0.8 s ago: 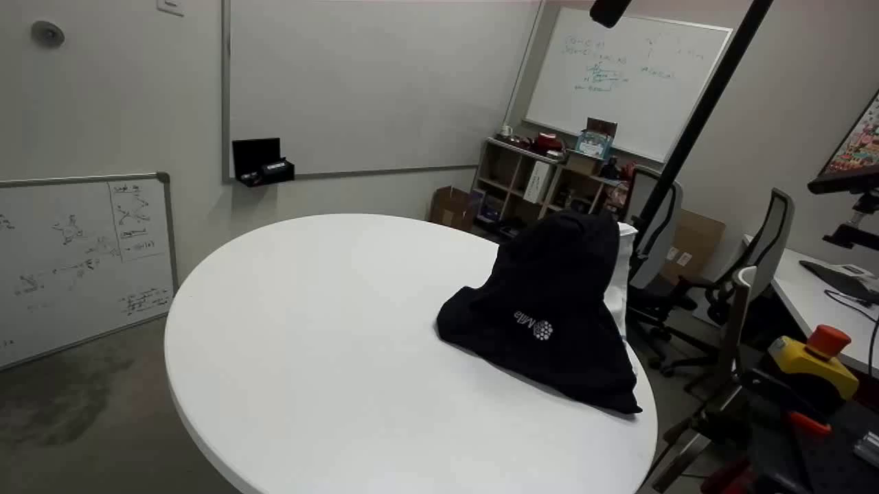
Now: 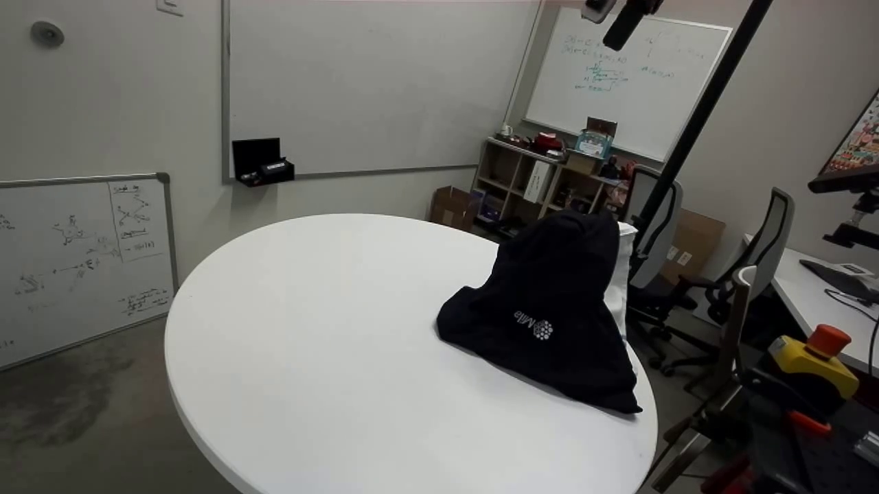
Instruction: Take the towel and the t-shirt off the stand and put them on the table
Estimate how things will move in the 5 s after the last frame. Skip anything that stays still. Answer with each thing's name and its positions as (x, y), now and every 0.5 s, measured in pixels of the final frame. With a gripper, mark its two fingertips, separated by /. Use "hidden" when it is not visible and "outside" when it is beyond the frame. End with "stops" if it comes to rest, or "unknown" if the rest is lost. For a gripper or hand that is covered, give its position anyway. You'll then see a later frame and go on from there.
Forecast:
gripper: (609, 46)/(589, 21) (638, 103)/(608, 87) (642, 144)/(601, 131) (641, 184)/(595, 174) (637, 207)/(591, 199) (614, 208)/(569, 200) (603, 212)/(559, 206) (597, 215)/(553, 209) (585, 218)/(559, 214) (576, 215)/(574, 215) (574, 214)/(572, 214)

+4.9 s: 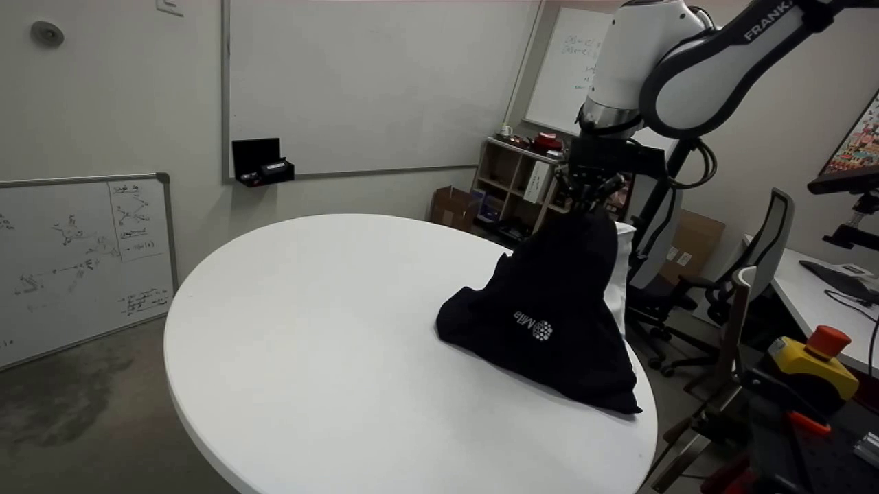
black t-shirt: (547, 313) (542, 298) (537, 261) (496, 197) (500, 200) (562, 267) (591, 328) (587, 379) (529, 349) (499, 386) (497, 388)
white towel with blue stripes: (604, 277) (598, 257) (597, 219) (573, 168) (543, 178) (527, 241) (520, 310) (519, 378) (481, 360) (475, 403) (475, 406)
gripper: (575, 215)/(573, 214) (571, 195)/(569, 194) (566, 134)/(564, 133) (561, 40)/(559, 39) outside (616, 49)/(614, 47) (642, 184)/(640, 183) (611, 231)/(609, 232) (526, 196)/(524, 196) (515, 197)/(494, 197) (528, 190)/(482, 188)

